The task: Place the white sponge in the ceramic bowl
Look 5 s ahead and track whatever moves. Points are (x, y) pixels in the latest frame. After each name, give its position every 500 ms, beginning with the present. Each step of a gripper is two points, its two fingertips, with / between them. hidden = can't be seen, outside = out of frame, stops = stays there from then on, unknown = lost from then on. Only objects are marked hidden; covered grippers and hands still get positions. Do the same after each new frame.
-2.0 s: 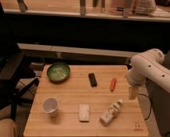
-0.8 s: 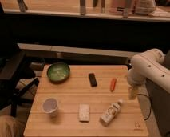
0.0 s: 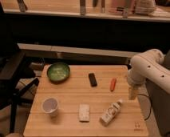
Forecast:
robot's right gripper: (131, 99)/(126, 80) (124, 102)/(117, 82) (118, 105)/(109, 86) (115, 107)/(103, 89) (111, 109)/(98, 92) (109, 109)/(94, 94) (106, 109)/(90, 96) (104, 110)/(88, 98) (102, 110)/(85, 100) (101, 111)/(84, 102) (100, 112)/(82, 105)

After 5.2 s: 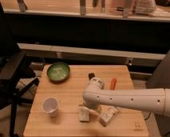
robot's right gripper: (99, 113)/(81, 106) (98, 114)/(80, 108) (98, 115)/(79, 110) (97, 116)/(79, 111) (97, 116)/(78, 112) stops

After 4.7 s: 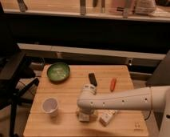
white sponge: (84, 113) (84, 113) (84, 113) (84, 113) (84, 113) (85, 113) (86, 108) (87, 103) (88, 98) (87, 93) (87, 89)
robot's right gripper: (96, 116)/(78, 113) (96, 116)/(78, 113) (96, 116)/(78, 113) (95, 116)/(77, 112) (93, 116)/(78, 113) (89, 114)/(83, 113) (87, 108)/(86, 107) (90, 104)/(89, 104) (90, 99)/(88, 98) (89, 94)/(88, 94) (87, 90)/(86, 90)

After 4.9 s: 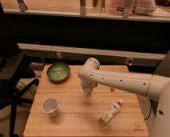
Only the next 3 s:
white sponge: (87, 90) (83, 86) (79, 82) (76, 80) (74, 78) (70, 76) (66, 74)
robot's right gripper: (88, 91)/(87, 91) (85, 87)/(84, 87) (82, 84)/(80, 84) (78, 82)/(77, 82) (74, 79)/(73, 79) (72, 77)/(70, 77) (69, 75)/(67, 75)

